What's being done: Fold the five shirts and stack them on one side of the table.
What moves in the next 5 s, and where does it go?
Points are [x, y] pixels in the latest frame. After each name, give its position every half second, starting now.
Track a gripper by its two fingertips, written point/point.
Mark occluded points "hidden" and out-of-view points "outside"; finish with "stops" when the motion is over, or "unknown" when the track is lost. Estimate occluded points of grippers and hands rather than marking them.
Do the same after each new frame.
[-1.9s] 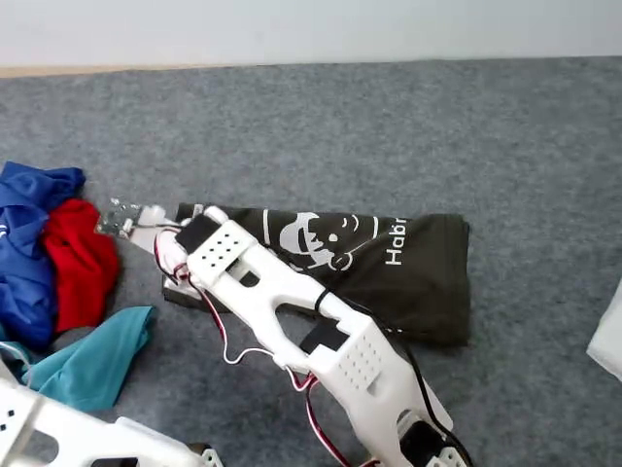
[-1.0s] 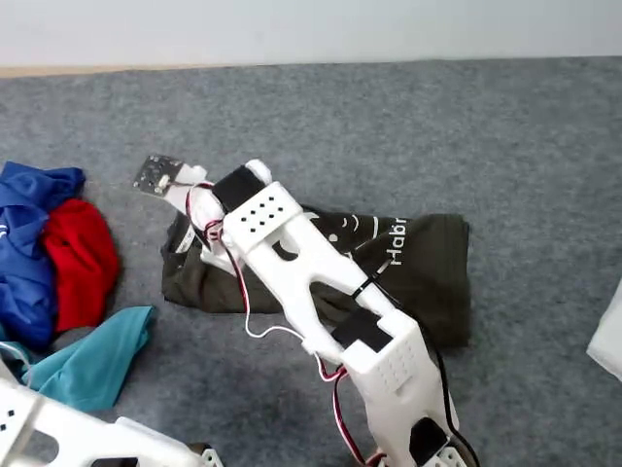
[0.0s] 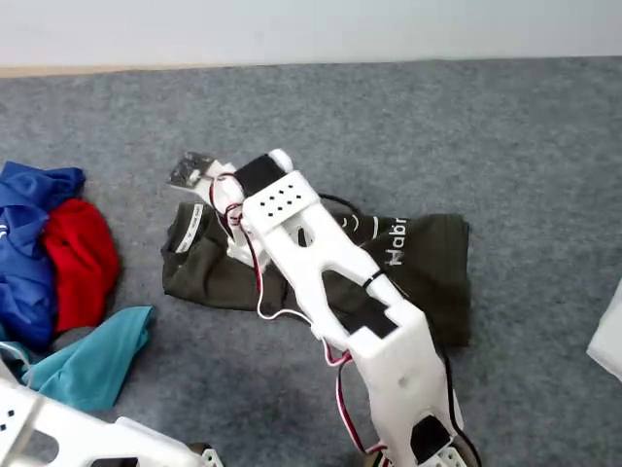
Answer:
dark olive printed shirt: [321, 270] [321, 270] [321, 270] [321, 270] [321, 270] [321, 270] [321, 270] [334, 267] [379, 272] [396, 271] [374, 267]
left gripper: [19, 409]/[12, 415] [19, 409]/[12, 415] [42, 402]/[32, 409] [45, 400]/[35, 407] stops
right gripper: [282, 270]/[290, 262] [316, 246]/[326, 238] [435, 249]/[446, 245] [446, 272]/[454, 260] [456, 295]/[462, 274] [456, 305]/[462, 278] [448, 287]/[451, 276] [476, 272]/[479, 265] [525, 279]/[528, 272] [513, 270]/[516, 264] [445, 251]/[449, 245]

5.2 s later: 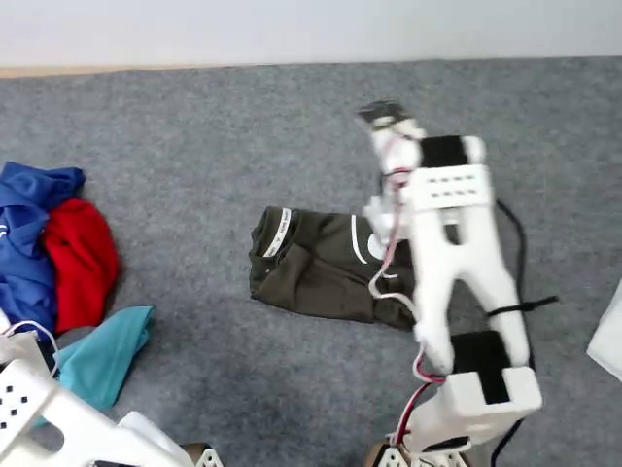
dark olive printed shirt: [364, 265] [341, 264] [330, 264] [328, 264] [327, 263] [325, 263] stops
right gripper: [418, 243]/[422, 237] [338, 251]/[342, 246] [303, 246]/[307, 240] [313, 239]/[319, 231] [332, 232]/[342, 221] [316, 251]/[327, 240] [293, 276]/[302, 265] [280, 289]/[288, 279] [307, 258]/[316, 248] [308, 268]/[317, 258] [302, 286]/[311, 277]

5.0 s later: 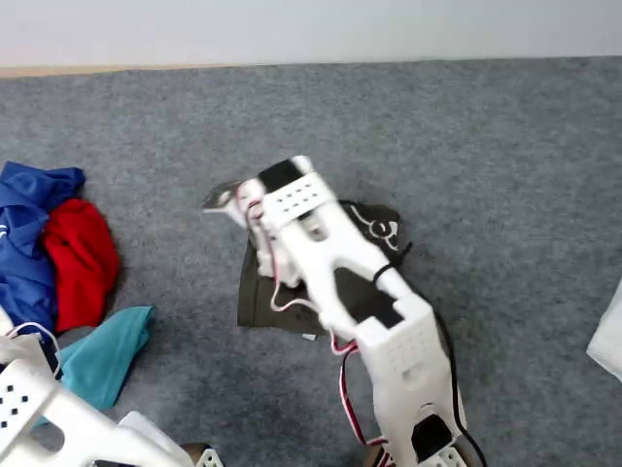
right gripper: [302, 286]/[311, 277] [292, 287]/[300, 278] [335, 267]/[344, 259] [289, 291]/[297, 283] [278, 296]/[286, 289] [267, 307]/[275, 300] [284, 273]/[292, 266] [330, 256]/[338, 249] [375, 238]/[384, 232] [367, 221]/[376, 214] [320, 219]/[328, 212]

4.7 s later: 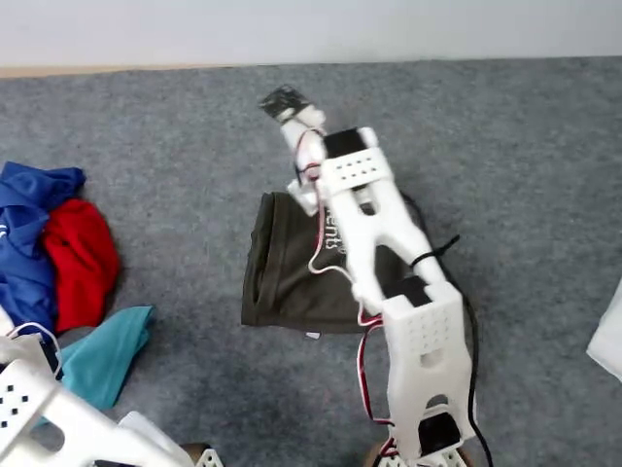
dark olive printed shirt: [323, 264] [321, 264] [321, 264] [321, 264] [321, 264] [321, 264] [321, 264] [321, 264] [317, 264] [318, 262] [346, 252]
right gripper: [337, 222]/[346, 215] [308, 218]/[316, 210] [288, 224]/[296, 216] [285, 224]/[292, 216] [307, 232]/[316, 224] [354, 272]/[361, 258] [375, 298]/[379, 274] [372, 305]/[378, 270] [367, 296]/[372, 271] [371, 277]/[374, 270] [417, 256]/[420, 249]

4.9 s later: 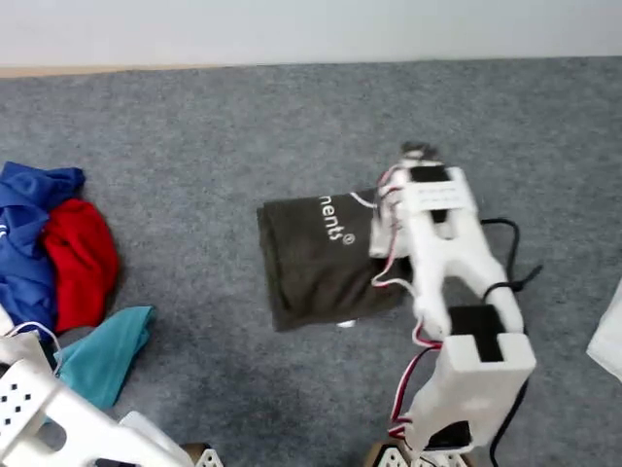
dark olive printed shirt: [338, 257] [379, 231] [388, 227] stops
right gripper: [408, 263]/[411, 256] [453, 229]/[456, 223] [476, 215]/[470, 200] [472, 212]/[469, 194] [459, 224]/[455, 204] [445, 239]/[439, 217] [431, 254]/[423, 231] [424, 258]/[420, 232] [418, 260]/[417, 232] [414, 255]/[419, 227] [410, 249]/[421, 222]

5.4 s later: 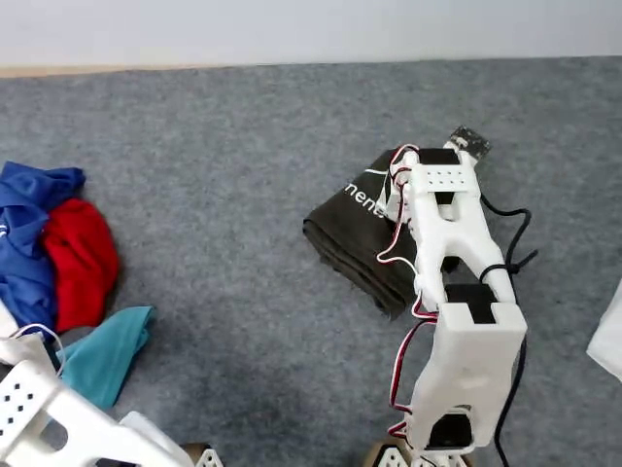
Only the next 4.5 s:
dark olive printed shirt: [388, 228] [388, 228] [388, 226] [391, 224] [416, 218] [491, 225] [570, 250] [611, 277] [619, 312] [616, 321]
right gripper: [406, 245]/[423, 218] [409, 232]/[416, 222] [412, 227]/[416, 220] [416, 222]/[421, 216] [440, 212]/[445, 205] [508, 217]/[512, 210] [578, 235]/[582, 229] outside outside outside

